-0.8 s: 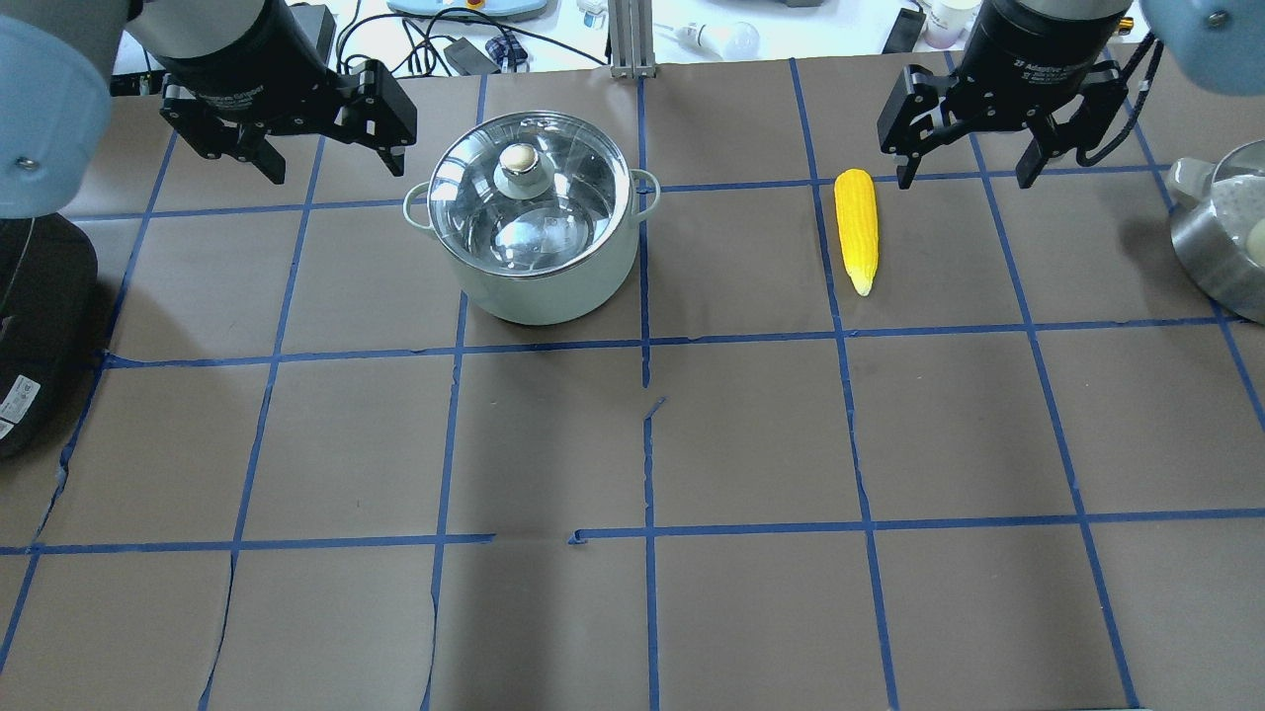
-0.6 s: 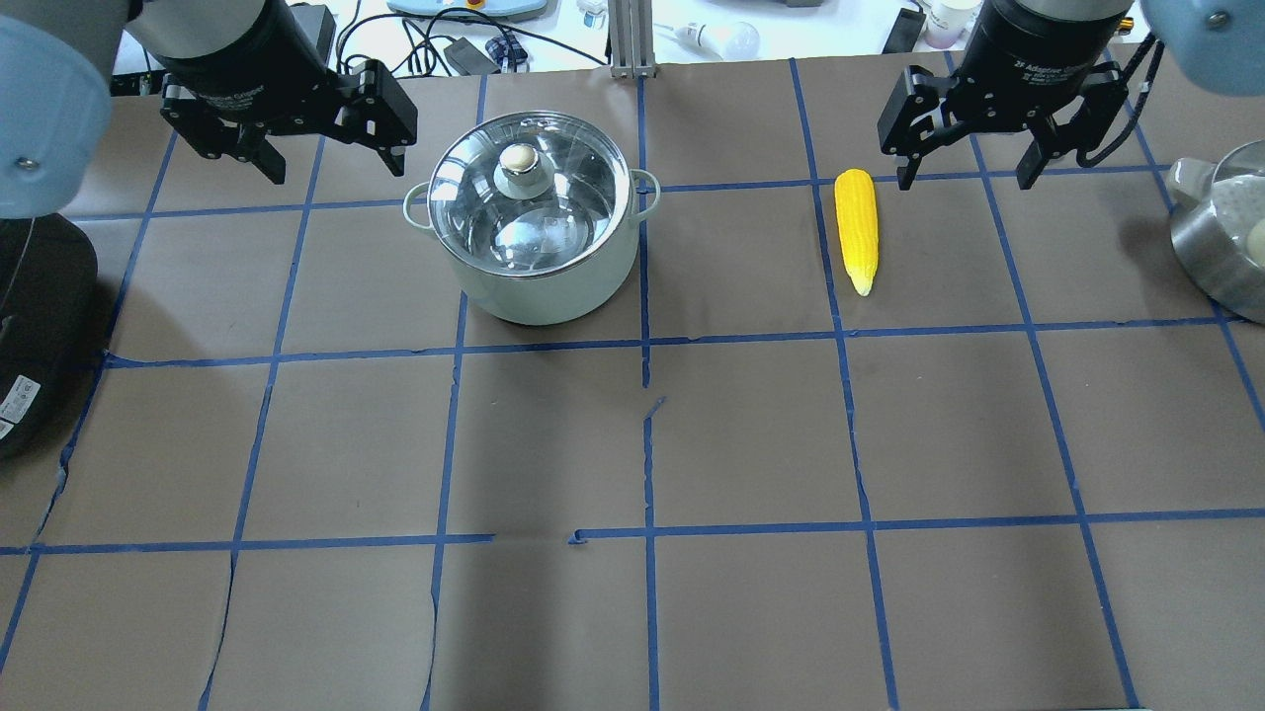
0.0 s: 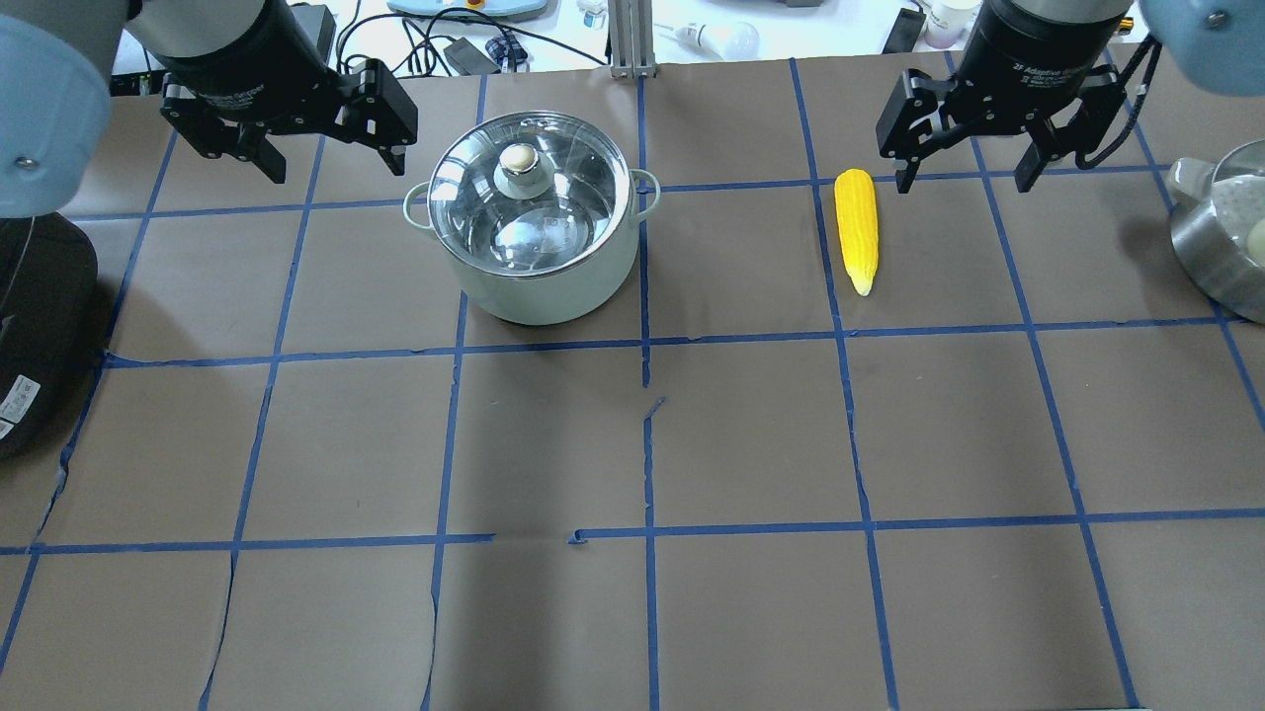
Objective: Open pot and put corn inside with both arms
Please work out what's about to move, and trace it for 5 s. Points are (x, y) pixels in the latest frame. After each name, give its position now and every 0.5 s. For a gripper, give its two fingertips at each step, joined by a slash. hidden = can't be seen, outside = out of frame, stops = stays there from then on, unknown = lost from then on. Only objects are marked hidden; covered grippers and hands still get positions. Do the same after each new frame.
yellow corn cob: (856, 229) (856, 229) (856, 229) (856, 229) (856, 229) (856, 229) (856, 229) (856, 229) (857, 228) (860, 222) (868, 205)
robot's left gripper: (289, 174)/(397, 166) (288, 174)/(397, 166) (288, 175)/(397, 166) (289, 176)/(398, 167) (319, 137)/(424, 122) (424, 97)/(512, 83) (461, 127)/(539, 115) (473, 157)/(547, 147) (480, 168)/(549, 160) (498, 172)/(550, 164) (504, 168)/(543, 161)
robot's right gripper: (905, 184)/(1015, 183) (904, 185)/(1014, 184) (904, 184)/(1013, 183) (900, 185)/(1009, 183) (895, 193)/(1000, 192) (872, 177)/(964, 176) (861, 184)/(939, 185) (839, 209)/(906, 213) (822, 219)/(885, 225) (840, 227)/(871, 229) (850, 193)/(881, 196)

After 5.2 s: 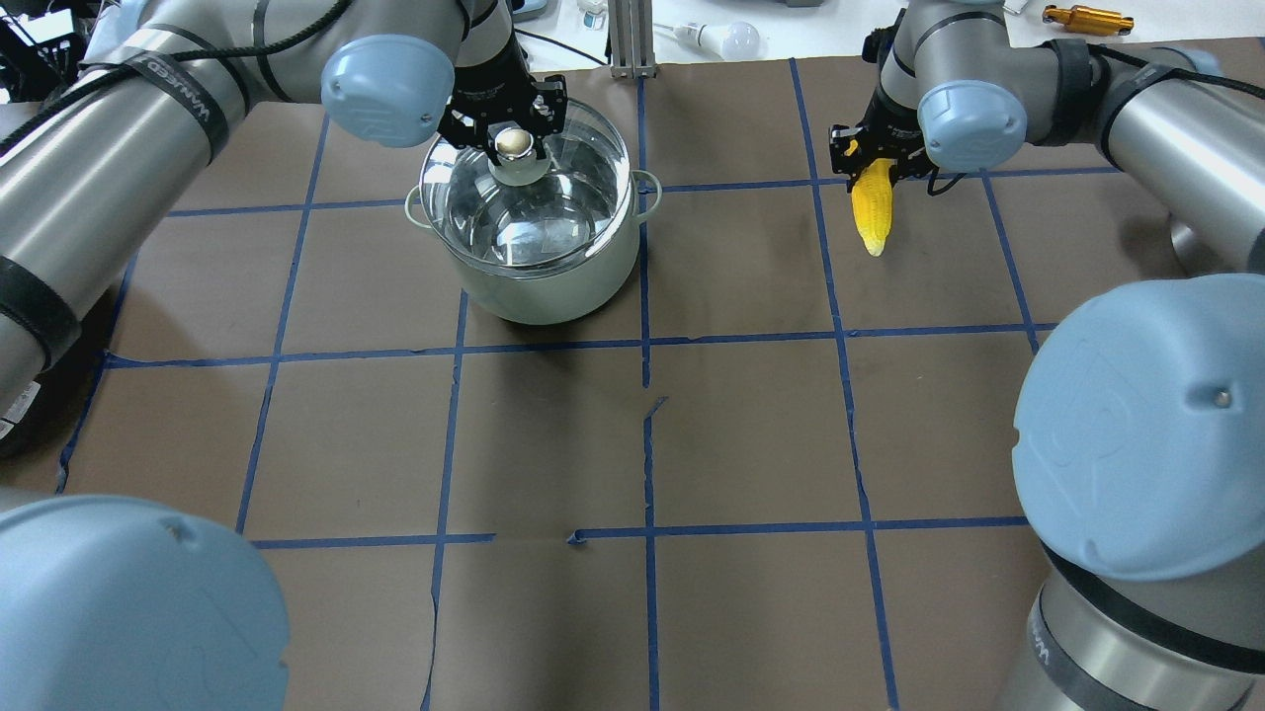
glass pot lid: (526, 182) (425, 143) (344, 212) (266, 295) (262, 325) (269, 338) (273, 340) stops
yellow corn cob: (872, 198) (866, 194) (760, 170) (640, 144) (540, 181) (528, 197) (532, 204) (536, 210) stops
robot's left gripper: (498, 157)/(538, 150) (372, 114)/(416, 106) (233, 175)/(275, 169) (232, 276)/(269, 274) (235, 307)/(272, 304) (244, 321)/(279, 317) (231, 320)/(284, 315) (208, 272)/(275, 264) (248, 202)/(328, 188) (302, 179)/(397, 170) (294, 179)/(399, 168)
robot's right gripper: (853, 187)/(885, 189) (849, 181)/(874, 182) (774, 136)/(802, 138) (632, 127)/(661, 128) (534, 162)/(562, 162) (520, 175)/(546, 175) (504, 168)/(557, 166) (498, 148)/(573, 145) (608, 131)/(692, 133) (777, 201)/(871, 201) (883, 241)/(987, 239)

